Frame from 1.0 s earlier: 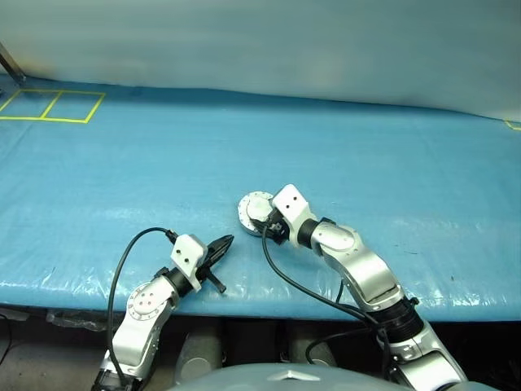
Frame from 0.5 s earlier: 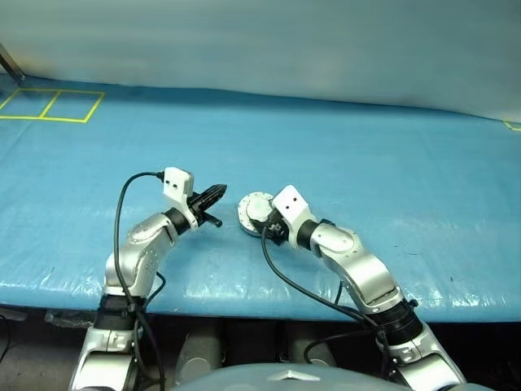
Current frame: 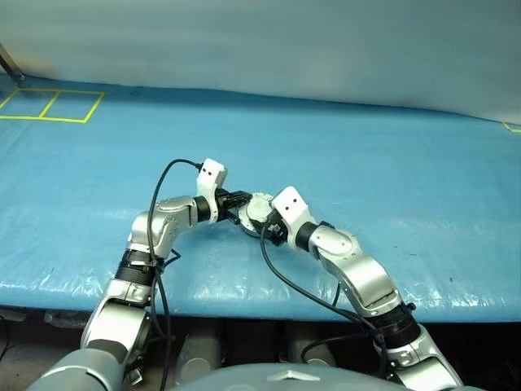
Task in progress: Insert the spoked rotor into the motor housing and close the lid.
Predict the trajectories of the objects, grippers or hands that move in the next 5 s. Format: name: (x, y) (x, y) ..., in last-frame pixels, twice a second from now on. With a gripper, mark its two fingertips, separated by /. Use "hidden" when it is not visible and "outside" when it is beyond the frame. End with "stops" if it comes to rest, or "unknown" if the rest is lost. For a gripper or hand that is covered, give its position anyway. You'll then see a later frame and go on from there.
round silver motor housing: (259, 215) (263, 216) (264, 216) (262, 216) (258, 216) (256, 211) (257, 190) (242, 189) (233, 201) (235, 205) (217, 170)
left gripper: (252, 195)/(249, 199) (253, 200)/(251, 202) (254, 200)/(252, 203) (253, 200)/(251, 203) (248, 200)/(246, 203) (240, 197)/(238, 202) (222, 200)/(222, 209) (221, 196)/(226, 216) (224, 194)/(228, 217) (235, 196)/(235, 218) (218, 161)/(220, 178)
right gripper: (250, 222)/(272, 202) (252, 226)/(282, 209) (282, 217)/(284, 226) (267, 213)/(270, 227) (265, 220)/(267, 231) (263, 216)/(266, 227) (266, 197)/(268, 209) (252, 196)/(254, 208) (243, 208)/(246, 220) (244, 216)/(247, 225) (260, 241)/(289, 226)

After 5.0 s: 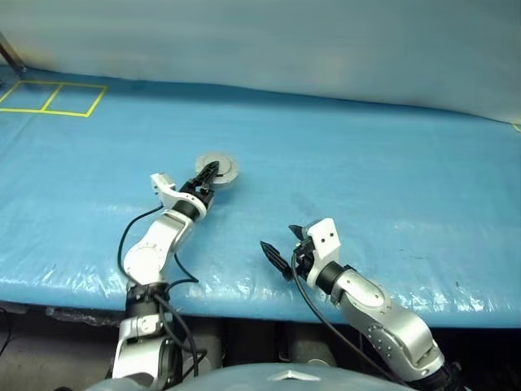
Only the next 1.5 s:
round silver motor housing: (217, 170) (230, 155) (222, 160) (216, 167)
left gripper: (218, 161)/(220, 178) (234, 146)/(234, 162) (219, 172)/(206, 187) (199, 219)/(171, 222)
right gripper: (260, 241)/(289, 226) (258, 231)/(290, 214) (257, 238)/(288, 223) (256, 245)/(284, 232)

